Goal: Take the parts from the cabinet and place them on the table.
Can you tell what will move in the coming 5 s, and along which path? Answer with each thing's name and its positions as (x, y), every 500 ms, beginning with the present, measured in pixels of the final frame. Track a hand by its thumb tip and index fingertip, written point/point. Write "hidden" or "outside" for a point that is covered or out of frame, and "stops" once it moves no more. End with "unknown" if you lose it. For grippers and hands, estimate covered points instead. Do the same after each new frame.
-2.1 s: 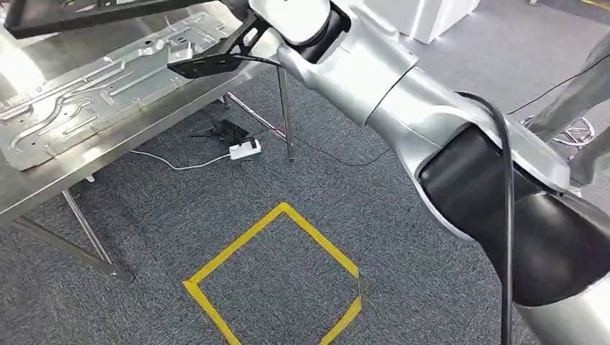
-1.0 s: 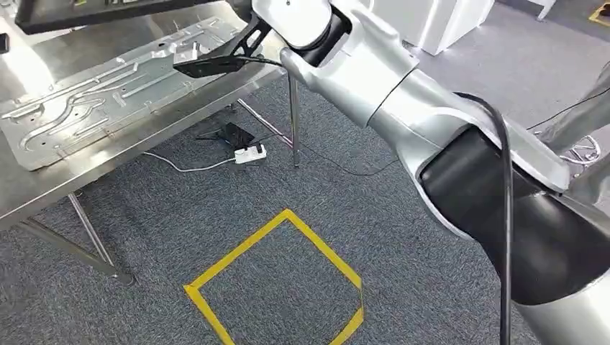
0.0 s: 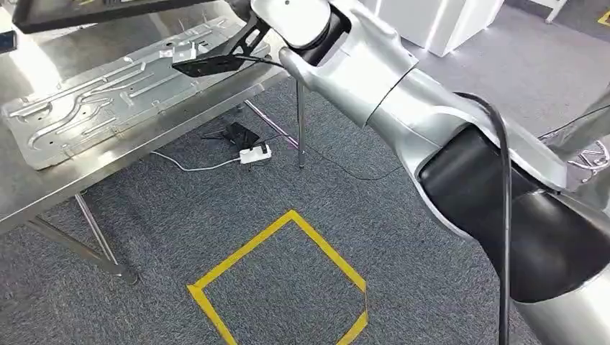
black plastic panel: (162, 1) (152, 4) (164, 4) (188, 3) (223, 3) (225, 1) (226, 2) (227, 3) (228, 2) (223, 3) (229, 4)

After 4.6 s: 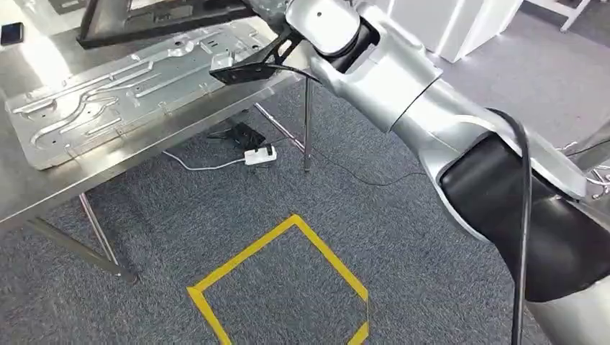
black plastic panel: (221, 3) (231, 4) (236, 6) (238, 7) (242, 8) (244, 9) (245, 10) (245, 12) stops
right robot hand: outside outside outside (242, 25)/(233, 1) (246, 29)/(236, 4) (247, 30)/(238, 5) (247, 31)/(238, 6) (246, 34)/(236, 8) (245, 37)/(235, 11) stops

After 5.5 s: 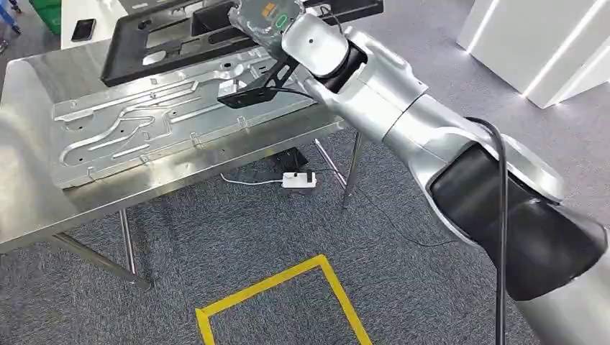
black plastic panel: (243, 16) (241, 20) (247, 19) (222, 30) (195, 45) (168, 59) (177, 67) (185, 76) (189, 84) (198, 95) (209, 109)
right robot hand: (241, 41)/(230, 14) (240, 44)/(228, 18) (246, 44)/(234, 18) (220, 57)/(209, 31) (196, 71)/(184, 45) (173, 84)/(159, 59) (184, 92)/(172, 67) (191, 100)/(180, 76) (196, 108)/(185, 84) (207, 119)/(196, 96) (218, 130)/(206, 108)

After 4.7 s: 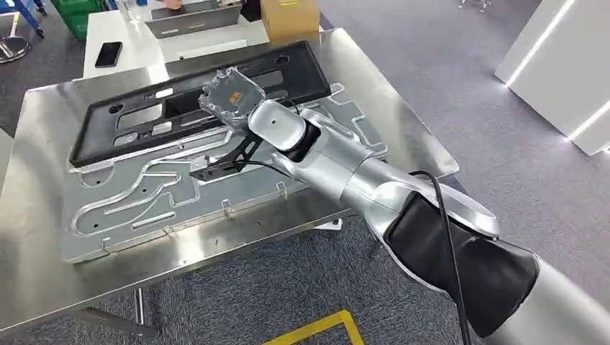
black plastic panel: (201, 100) (214, 114) (214, 117) (210, 127) (183, 151) (156, 170) (164, 193) (171, 188) (178, 183) (177, 175) (186, 149)
right robot hand: (211, 123)/(200, 101) (222, 135)/(211, 113) (222, 138)/(211, 115) (218, 147)/(207, 125) (199, 169)/(188, 148) (181, 183)/(170, 160) (168, 200)/(138, 148) (163, 203)/(137, 145) (157, 207)/(135, 143) (174, 209)/(154, 147) (182, 206)/(163, 146)

